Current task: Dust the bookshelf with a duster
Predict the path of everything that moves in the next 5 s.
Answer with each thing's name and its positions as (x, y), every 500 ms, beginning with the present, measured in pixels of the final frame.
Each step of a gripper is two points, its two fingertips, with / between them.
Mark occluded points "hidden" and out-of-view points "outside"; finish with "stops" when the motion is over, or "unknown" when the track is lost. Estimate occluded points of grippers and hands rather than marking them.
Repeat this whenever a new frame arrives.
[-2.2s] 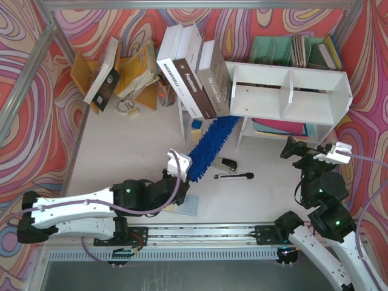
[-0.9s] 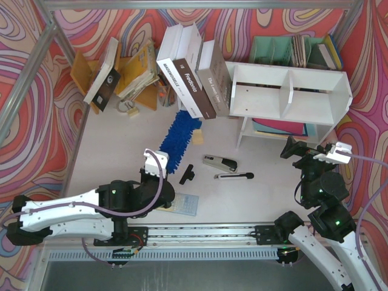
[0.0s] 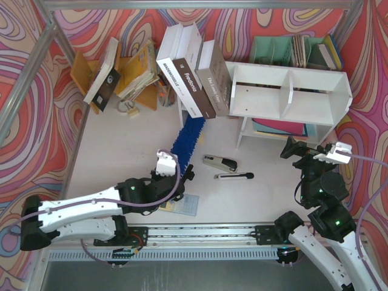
blue fluffy duster: (183, 154) (184, 152) (186, 152) (188, 152) (193, 153) (201, 155) (210, 157) (209, 156) (204, 154) (185, 157) (183, 157)
robot's left gripper: (166, 183)/(172, 185) (167, 177)/(173, 178) (168, 185)/(174, 186) (170, 175)/(175, 177) (173, 179)/(179, 181) (185, 177)/(191, 179) (191, 186)/(197, 189) (186, 184)/(191, 187) (182, 189)/(187, 192) (163, 184)/(169, 186) (163, 185)/(169, 187)

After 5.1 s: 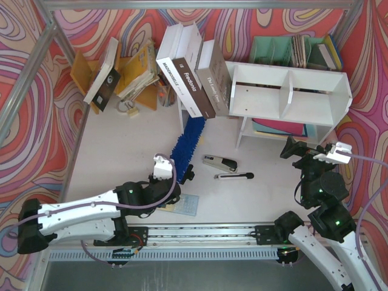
blue fluffy duster: (182, 156) (178, 153) (180, 152) (205, 154) (204, 156) (197, 155) (188, 153) (185, 151) (205, 155) (192, 164) (197, 160)
robot's left gripper: (164, 189)/(170, 190) (163, 177)/(170, 179) (168, 173)/(174, 175) (189, 181)/(195, 183) (185, 190)/(190, 193) (168, 172)/(174, 174) (160, 173)/(166, 175) (174, 175)/(179, 177) (183, 184)/(189, 187) (156, 194)/(161, 198) (145, 198)/(149, 203)

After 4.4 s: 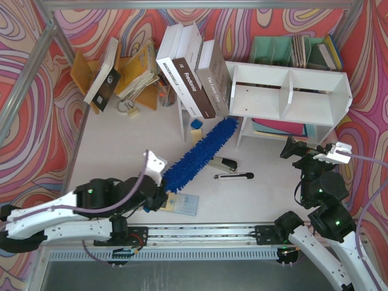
blue fluffy duster: (191, 164) (196, 161) (200, 150) (201, 115) (208, 123) (207, 111) (208, 104) (208, 97) (181, 79) (196, 89) (138, 68)
robot's left gripper: (163, 194)/(168, 197) (145, 199)/(149, 204) (153, 183)/(156, 189) (154, 154)/(159, 160) (167, 164)/(172, 169) (160, 155)/(165, 160) (172, 164)/(177, 169) (165, 150)/(171, 155) (152, 142)/(158, 146) (158, 146)/(165, 151) (128, 133)/(135, 135)

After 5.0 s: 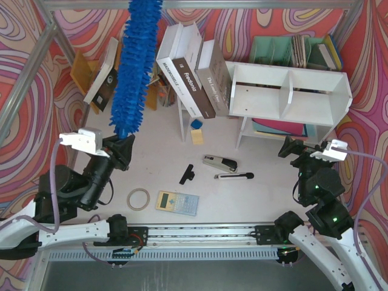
blue fluffy duster: (135, 67) (136, 76) (149, 106) (163, 135) (165, 140) (160, 130) (165, 142) (134, 93) (147, 61) (247, 63) (285, 85)
robot's left gripper: (128, 133)/(135, 135) (129, 142)/(136, 143) (139, 155)/(146, 155) (153, 172)/(159, 173) (153, 178)/(159, 179) (149, 168)/(156, 169) (153, 182)/(159, 183) (123, 149)/(130, 149) (120, 116)/(128, 118) (196, 116)/(204, 122) (237, 132)/(244, 137)
robot's right gripper: (289, 136)/(314, 143) (289, 136)/(314, 143) (289, 136)/(314, 143) (289, 136)/(314, 143) (289, 136)/(314, 143) (289, 136)/(314, 143) (289, 136)/(314, 143) (289, 136)/(315, 143) (289, 127)/(313, 136) (285, 112)/(305, 123) (285, 113)/(302, 123)

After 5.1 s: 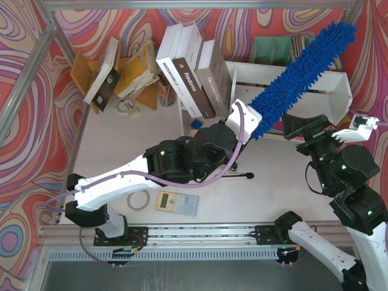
blue fluffy duster: (290, 92) (289, 122) (287, 127) (287, 138) (278, 154) (266, 167) (255, 174) (249, 173) (247, 175) stops
robot's left gripper: (239, 135)/(246, 140) (236, 158)/(241, 163) (233, 162)/(238, 168) (219, 148)/(235, 164) (171, 129)/(197, 144) (161, 134)/(188, 146) (160, 135)/(186, 146) (159, 136)/(185, 146) (154, 134)/(181, 138) (130, 135)/(154, 131) (106, 146)/(126, 139)
robot's right gripper: (285, 115)/(301, 126) (264, 109)/(277, 121) (274, 117)/(277, 123) (279, 132)/(280, 135) (276, 145)/(276, 149) (262, 158)/(262, 162) (252, 168)/(252, 172) (247, 166)/(247, 174) (251, 159)/(252, 177) (255, 142)/(269, 155) (253, 137)/(275, 142)

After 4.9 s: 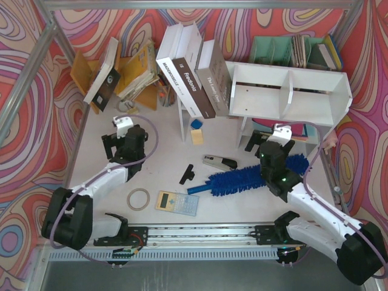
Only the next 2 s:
robot's left gripper: (108, 145)/(129, 138) (110, 152)/(130, 149) (108, 149)/(127, 144) stops

